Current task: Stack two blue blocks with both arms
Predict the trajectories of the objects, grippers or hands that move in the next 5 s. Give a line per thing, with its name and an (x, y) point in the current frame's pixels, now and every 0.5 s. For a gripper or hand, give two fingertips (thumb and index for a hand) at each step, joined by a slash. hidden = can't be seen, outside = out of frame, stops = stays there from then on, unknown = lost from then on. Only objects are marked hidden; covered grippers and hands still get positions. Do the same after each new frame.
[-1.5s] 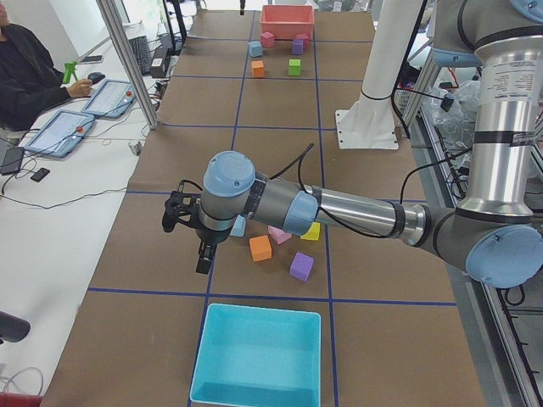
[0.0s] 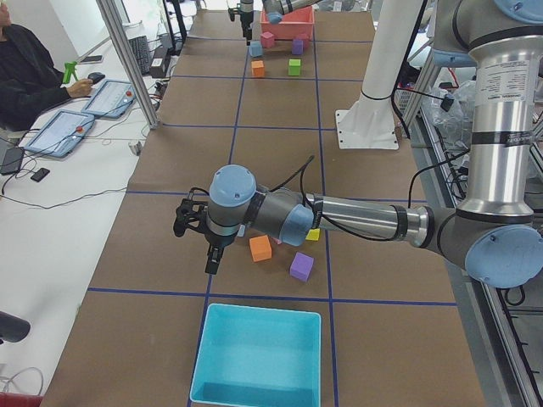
light blue block: (255, 48) (255, 48) (255, 48) (256, 49) (256, 50) (257, 57) (259, 64) (261, 73) (266, 92) (271, 111) (270, 114)
left gripper: (210, 273)/(214, 262) (211, 273)/(214, 262) (211, 272)/(214, 261) (212, 272)/(215, 261) (212, 272)/(215, 261) (212, 256)/(216, 246) (213, 237)/(216, 228) (213, 219)/(216, 210) (215, 222)/(217, 214) (217, 226)/(219, 217) (220, 228)/(222, 219)
right gripper: (248, 45)/(249, 41) (250, 48)/(251, 43) (253, 51)/(254, 46) (255, 53)/(255, 48) (255, 54)/(255, 48) (255, 61)/(256, 55) (255, 69)/(256, 63) (256, 77)/(256, 71) (261, 97)/(262, 90) (266, 116)/(267, 108) (266, 119)/(267, 111)
human hand on the right: outside outside outside (115, 53)/(122, 52) (69, 76)/(74, 73) outside outside outside outside outside outside

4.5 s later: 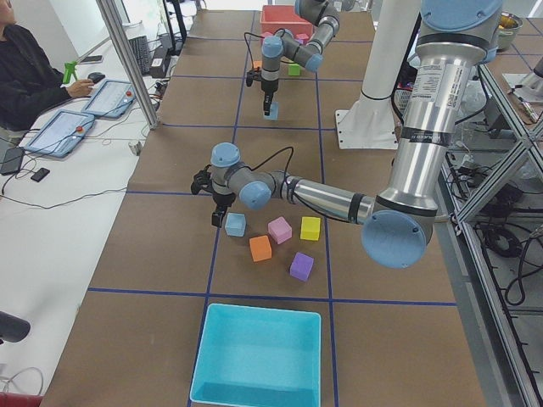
light blue block: (271, 110) (270, 114) (269, 117) stops
light blue block: (236, 225) (236, 225) (236, 225) (236, 225) (236, 225) (235, 211) (236, 164) (252, 140) (268, 117) (272, 109) (270, 109)
left gripper: (216, 226)/(219, 217) (219, 228)/(222, 219) (222, 229)/(225, 221) (225, 230)/(227, 221) (228, 231)/(230, 222) (230, 218)/(232, 208) (232, 171)/(234, 162) (250, 147)/(251, 138) (268, 123)/(269, 115) (272, 115)/(273, 107) (269, 115)/(270, 108)
right gripper: (266, 115)/(267, 108) (266, 118)/(267, 111) (264, 120)/(265, 113) (260, 118)/(261, 111) (256, 112)/(256, 106) (248, 99)/(249, 94) (237, 68)/(238, 63) (235, 52)/(236, 48) (233, 37)/(234, 32) (233, 31)/(234, 27) (234, 31)/(235, 27)
human hand on the left: (89, 82)/(93, 85) (89, 82)/(93, 85) (89, 82)/(93, 85) (82, 76)/(87, 78) (51, 49)/(57, 48) (24, 25)/(29, 22) (9, 15)/(10, 10) (10, 17)/(12, 12) (12, 19)/(14, 14) (42, 43)/(46, 42) (75, 71)/(80, 72)

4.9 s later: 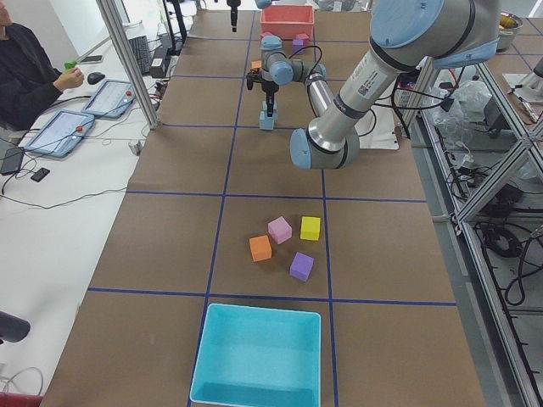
left gripper: (270, 115)/(271, 108) (269, 115)/(269, 107) (267, 115)/(268, 107) (256, 116)/(256, 109) (209, 125)/(206, 119) (197, 160)/(195, 154) (192, 202)/(193, 194) (187, 243)/(191, 233) (201, 267)/(204, 256) (221, 286)/(223, 275) (241, 305)/(241, 293)
right gripper: (234, 31)/(235, 27) (234, 31)/(235, 27) (234, 31)/(235, 27) (234, 31)/(235, 27) (235, 31)/(236, 27) (236, 28)/(237, 24) (237, 23)/(238, 20) (238, 19)/(239, 15) (240, 18)/(241, 15) stops
human hand on the left: (75, 70)/(80, 71) (76, 73)/(82, 75) (78, 76)/(85, 80) (80, 78)/(87, 83) (81, 77)/(87, 82) (80, 76)/(87, 82) (78, 75)/(86, 81) (76, 74)/(85, 81) (74, 73)/(83, 79) (72, 73)/(81, 77) (70, 72)/(78, 75)

